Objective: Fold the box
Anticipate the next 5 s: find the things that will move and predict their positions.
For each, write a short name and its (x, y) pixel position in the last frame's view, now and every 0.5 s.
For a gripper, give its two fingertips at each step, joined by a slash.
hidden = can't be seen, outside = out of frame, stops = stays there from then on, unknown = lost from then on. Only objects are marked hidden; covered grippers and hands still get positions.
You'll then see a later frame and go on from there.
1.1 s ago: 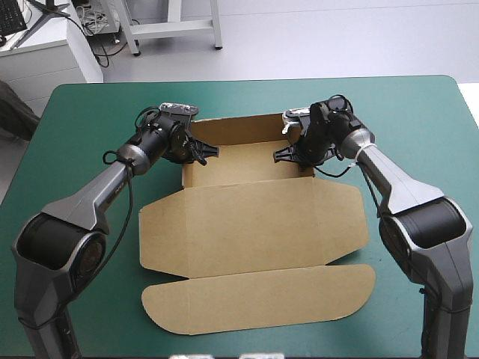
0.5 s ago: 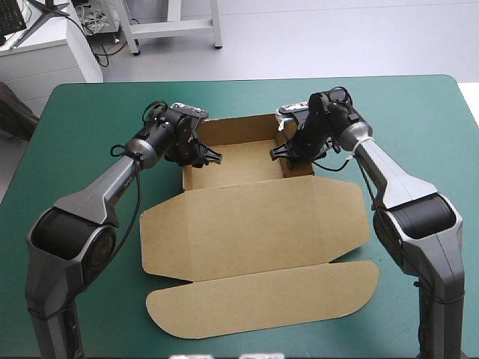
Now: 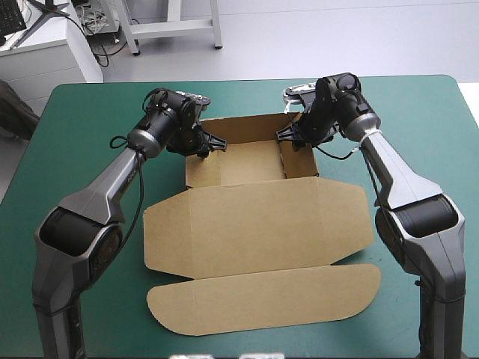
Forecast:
open cardboard box: (259, 230) (259, 230) (259, 230) (259, 230) (259, 230) (288, 217) (363, 205) (414, 204) stops
left gripper: (198, 156)/(205, 156) (192, 135)/(199, 136) (143, 81)/(150, 82) (94, 118)/(100, 121) (80, 205)/(87, 207) (82, 253)/(88, 254) (80, 263)/(87, 264) stops
right gripper: (295, 150)/(302, 148) (297, 142)/(304, 141) (309, 123)/(316, 121) (310, 125)/(317, 123) (297, 150)/(303, 147) (329, 156)/(336, 155) (420, 156)/(423, 157) (478, 163)/(478, 165) (468, 155)/(469, 156) (447, 138)/(450, 138) (425, 122)/(432, 120)

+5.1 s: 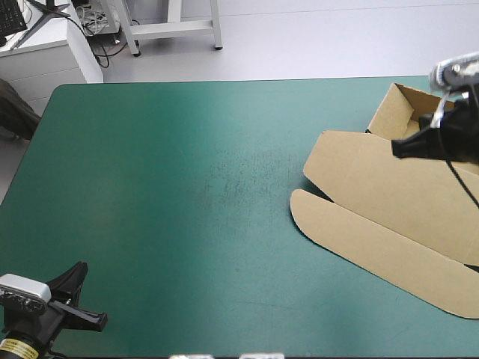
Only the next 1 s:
right gripper: (421, 118)/(427, 116) (418, 233)/(425, 231) (408, 274)/(415, 272)

